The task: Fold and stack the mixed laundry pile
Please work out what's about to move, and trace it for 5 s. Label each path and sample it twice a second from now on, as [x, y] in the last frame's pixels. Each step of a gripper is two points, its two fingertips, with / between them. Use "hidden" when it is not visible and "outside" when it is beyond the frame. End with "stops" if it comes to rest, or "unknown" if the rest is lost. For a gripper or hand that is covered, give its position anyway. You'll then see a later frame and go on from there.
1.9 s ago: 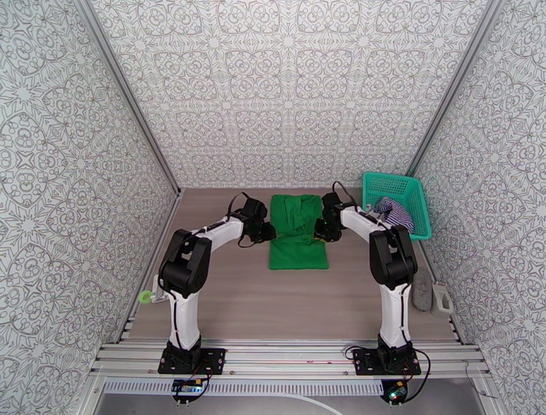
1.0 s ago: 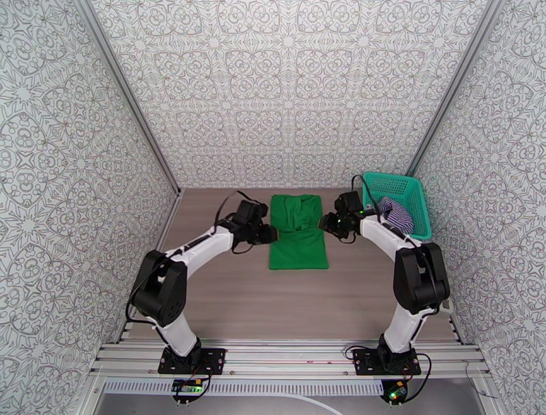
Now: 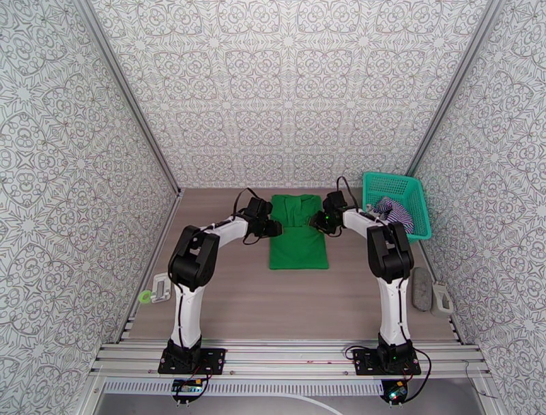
green shirt: [298, 232] [298, 232] [298, 232] [298, 232] [298, 232] [298, 232] [300, 238] [302, 246] [303, 237] [303, 232] [302, 231]
left gripper: [282, 232]/[282, 225] [270, 249]/[270, 240] [266, 267]/[271, 257] [267, 271]/[274, 261] [269, 273]/[277, 265] [274, 270]/[277, 266] [277, 272]/[278, 269] [278, 275]/[278, 273] [277, 244]/[277, 241] [277, 223]/[277, 221] [276, 218]/[276, 215]
right gripper: [312, 227]/[309, 221] [326, 244]/[323, 237] [333, 271]/[325, 260] [332, 274]/[323, 263] [328, 269]/[324, 264] [326, 267]/[324, 265] [330, 271]/[329, 268] [336, 276]/[335, 273] [334, 242]/[333, 239] [329, 218]/[328, 216] [324, 213]/[323, 210]

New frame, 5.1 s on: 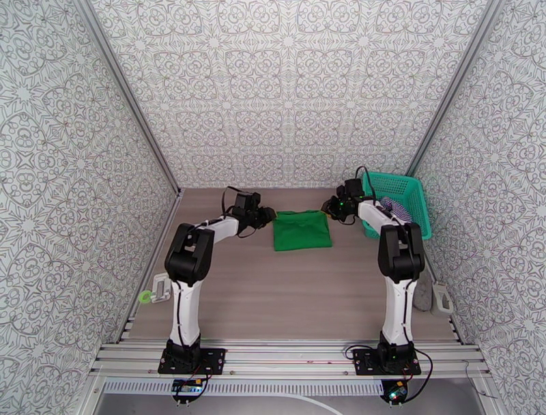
green shirt: [302, 231] [301, 229] [301, 229] [301, 229] [301, 229] [301, 229] [301, 228] [301, 228] [300, 227] [295, 227] [258, 220]
left gripper: [276, 217]/[276, 214] [263, 217]/[268, 210] [251, 228]/[256, 221] [244, 243]/[251, 234] [246, 246]/[254, 234] [248, 249]/[258, 235] [254, 248]/[264, 233] [263, 244]/[271, 229] [273, 240]/[278, 226] [273, 233]/[276, 228] [238, 216]/[239, 213]
right gripper: [323, 213]/[322, 210] [324, 216]/[318, 208] [303, 233]/[301, 225] [284, 255]/[283, 249] [282, 252]/[280, 247] [279, 250]/[277, 245] [279, 247]/[278, 243] [282, 244]/[280, 240] [284, 241]/[282, 237] [292, 244]/[289, 237] [308, 240]/[304, 230]

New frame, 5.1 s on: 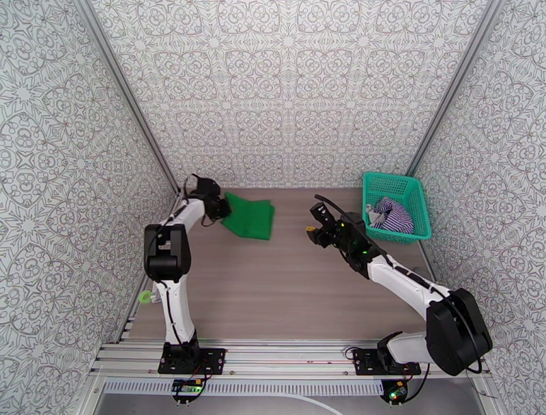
green shirt: [249, 218] [230, 217] [210, 215] [191, 214] [189, 214] [186, 214] stops
purple and white striped tank top: [392, 216] [392, 216] [392, 216] [392, 216] [392, 216] [392, 216] [391, 216] [385, 209] [365, 215] [333, 240] [315, 241]
left gripper: [229, 212]/[229, 209] [213, 208]/[213, 206] [197, 205]/[197, 202] [180, 202]/[181, 199] [192, 212]/[194, 206] [203, 222]/[208, 214] [226, 219]/[229, 211] [252, 218]/[252, 211] [260, 226]/[260, 219] [265, 240]/[265, 233] [282, 257]/[283, 249]
right gripper: [311, 238]/[307, 228] [314, 238]/[310, 227] [317, 238]/[312, 227] [319, 238]/[315, 226] [345, 223]/[342, 213] [372, 207]/[369, 200] [384, 210]/[382, 205] [381, 202]/[380, 198] [356, 196]/[356, 192] [308, 217]/[308, 213] [294, 223]/[294, 219]

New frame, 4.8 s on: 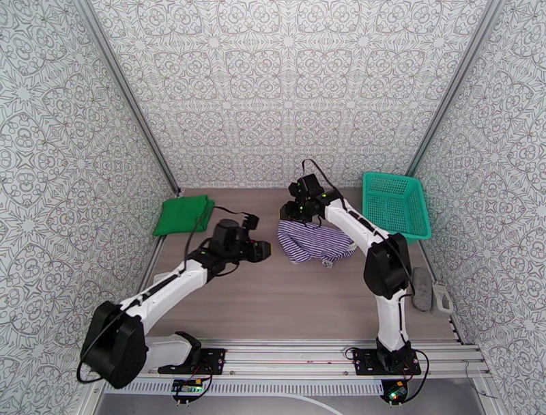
purple and white striped tank top: [314, 242] [316, 241] [317, 240] [312, 244] [306, 249] [299, 254] [290, 258] [281, 262] [273, 264] [267, 258] [261, 236]
left gripper: [270, 254]/[270, 246] [300, 262]/[303, 254] [329, 270]/[335, 263] [318, 267]/[322, 262] [296, 262]/[299, 258] [275, 257]/[276, 254] [257, 262]/[258, 259] [240, 267]/[240, 264] [225, 269]/[225, 266] [217, 255]/[217, 252] [200, 224]/[200, 220]
right gripper: [281, 218]/[281, 213] [314, 232]/[314, 227] [348, 246]/[347, 241] [345, 255]/[344, 248] [333, 263]/[332, 254] [321, 272]/[320, 260] [305, 260]/[303, 249] [290, 248]/[287, 238] [276, 236]/[273, 229] [273, 223]/[272, 219] [294, 193]/[294, 190]

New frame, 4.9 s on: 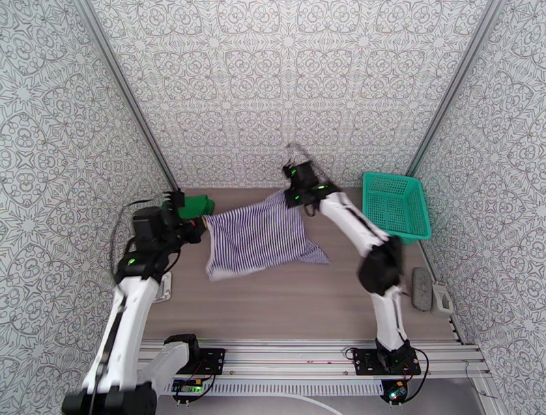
purple and white striped tank top: [258, 239] [269, 222] [281, 249] [304, 254] [309, 254] [305, 254] [296, 256] [287, 258] [287, 258] [287, 258] [292, 253]
left gripper: [206, 225]/[206, 221] [179, 220]/[176, 217] [212, 222]/[212, 218] [233, 245]/[233, 238] [248, 277]/[250, 270] [255, 294]/[258, 289] [251, 289]/[253, 285] [247, 284]/[247, 281] [261, 295]/[263, 291] [274, 305]/[278, 301] [273, 283]/[277, 279]
right gripper: [285, 197]/[285, 194] [331, 178]/[332, 174] [312, 200]/[313, 197] [318, 230]/[317, 222] [337, 251]/[336, 242] [351, 268]/[348, 259] [356, 281]/[351, 270] [362, 294]/[354, 282] [358, 294]/[352, 286] [355, 295]/[350, 290] [357, 271]/[355, 267]

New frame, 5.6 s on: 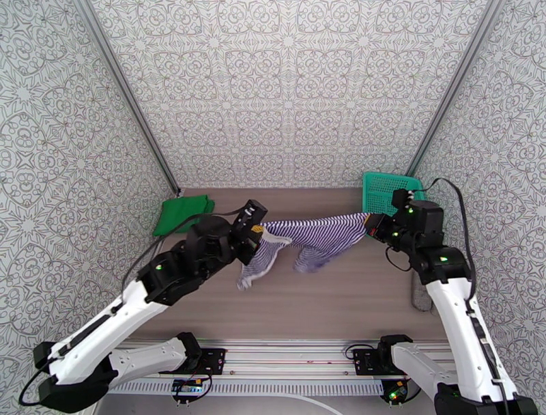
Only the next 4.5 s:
purple and white striped tank top: [303, 243] [307, 259] [309, 261] [309, 268] [306, 262] [306, 262] [306, 262] [306, 261] stops
left gripper: [262, 230]/[262, 226] [247, 237]/[247, 232] [247, 217]/[247, 213] [258, 220]/[258, 213] [262, 225]/[263, 218] [273, 260]/[279, 254] [272, 256]/[275, 254] [262, 240]/[264, 237] [242, 218]/[242, 215] [237, 224]/[237, 216]
right gripper: [366, 221]/[367, 218] [397, 212]/[399, 207] [377, 220]/[378, 216] [340, 216]/[340, 213] [338, 215]/[335, 209] [341, 218]/[339, 211] [339, 223]/[338, 217] [338, 223]/[336, 217] [335, 229]/[334, 223] [334, 232]/[332, 226]

